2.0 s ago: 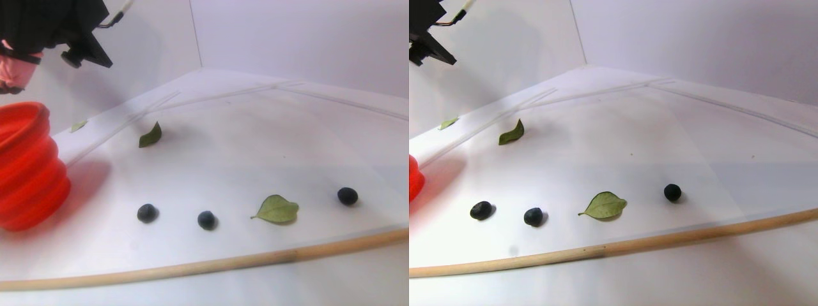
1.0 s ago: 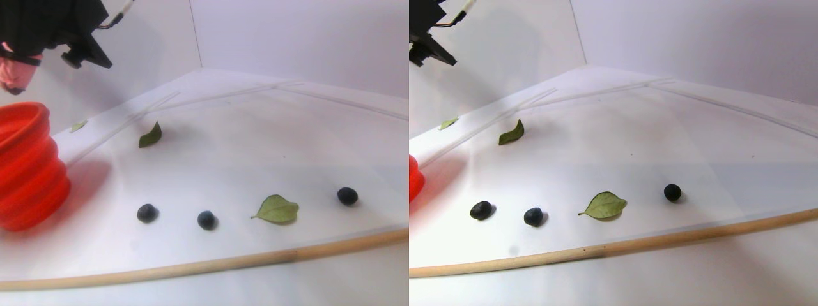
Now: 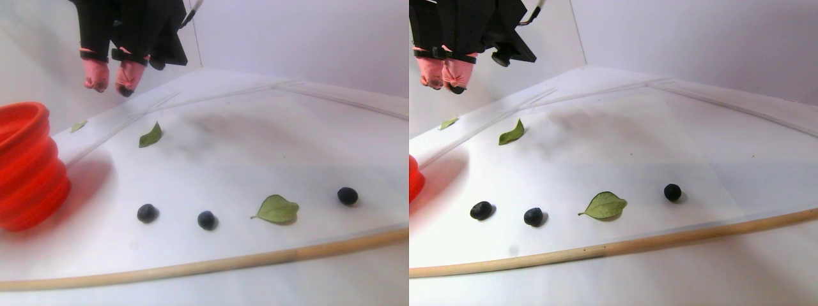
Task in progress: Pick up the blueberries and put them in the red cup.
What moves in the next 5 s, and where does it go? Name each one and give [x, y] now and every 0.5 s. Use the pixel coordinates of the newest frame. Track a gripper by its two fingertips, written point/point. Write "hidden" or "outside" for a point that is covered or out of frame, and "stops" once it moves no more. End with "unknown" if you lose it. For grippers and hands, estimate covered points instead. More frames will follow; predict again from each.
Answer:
black gripper with pink fingertips: [97, 88]/[124, 93] [118, 100]/[149, 103] [132, 115]/[165, 118] [135, 136]/[168, 139] [138, 156]/[171, 160] [138, 174]/[171, 178] [135, 189]/[169, 193] [133, 203]/[166, 208] [125, 208]/[156, 215] [123, 209]/[155, 217] [126, 214]/[158, 221]

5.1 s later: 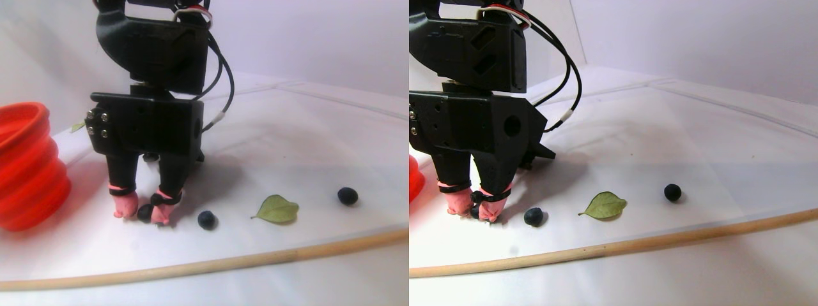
blueberry: [146, 213] [146, 214] [154, 208] [162, 201] [166, 186] [165, 167] [144, 142] [118, 124] [89, 109] [59, 98] [29, 89]
black gripper with pink fingertips: [127, 215]/[159, 222] [128, 218]/[160, 224] [137, 212]/[167, 217] [146, 205]/[174, 211] [151, 189]/[178, 194] [151, 170]/[176, 175] [130, 144]/[156, 148] [105, 127]/[131, 130] [77, 111]/[103, 115] [46, 100]/[71, 104] [17, 91]/[41, 96]

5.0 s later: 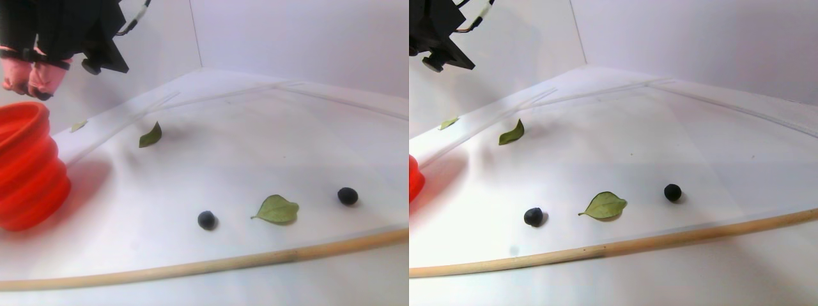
black gripper with pink fingertips: [17, 91]/[41, 96] [0, 99]/[14, 103] [0, 109]/[6, 114] [5, 94]/[24, 102] [50, 83]/[77, 89] [85, 92]/[118, 95] [114, 97]/[154, 98] [133, 104]/[183, 104] [143, 131]/[201, 131] [159, 150]/[217, 150] [173, 161]/[226, 160]

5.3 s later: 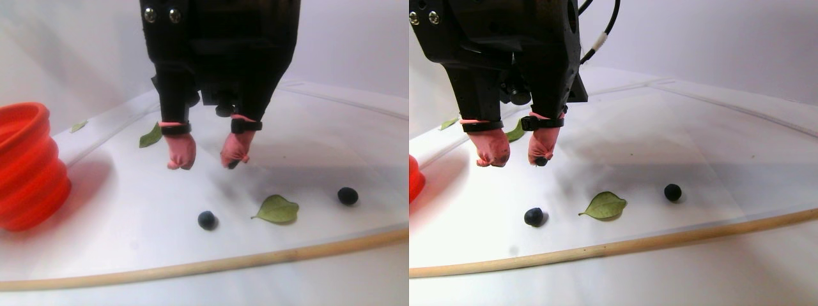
blueberry: [207, 221] [207, 221] [207, 221] [207, 221] [207, 221] [207, 221] [207, 221] [208, 221] [208, 221] [205, 215] [192, 197]
black gripper with pink fingertips: [182, 167]/[231, 166] [180, 187]/[231, 185] [180, 207]/[231, 206] [183, 216]/[231, 215] [182, 220]/[228, 219] [181, 221]/[225, 222] [183, 222]/[225, 223] [186, 222]/[225, 223] [189, 223]/[225, 223] [187, 217]/[221, 217] [176, 198]/[208, 197]

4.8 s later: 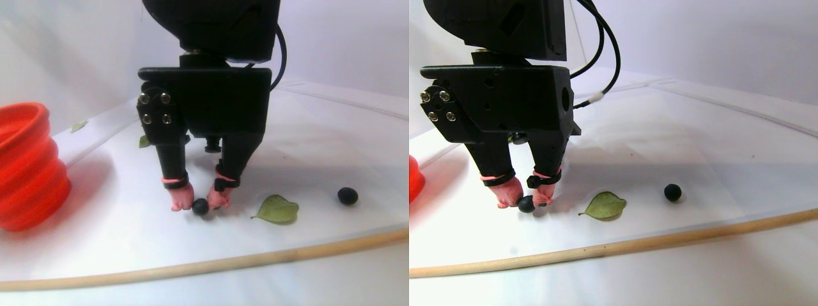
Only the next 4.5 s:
blueberry: [199, 207] [182, 182] [162, 175] [138, 152] [106, 131] [74, 110] [40, 99] [13, 105] hidden hidden
black gripper with pink fingertips: [183, 208]/[216, 207] [165, 182]/[197, 182] [147, 173]/[178, 176] [125, 150]/[152, 153] [94, 129]/[120, 133] [63, 108]/[88, 112] [31, 98]/[54, 105] [4, 103]/[26, 110] [1, 102]/[15, 108] [7, 90]/[29, 96]

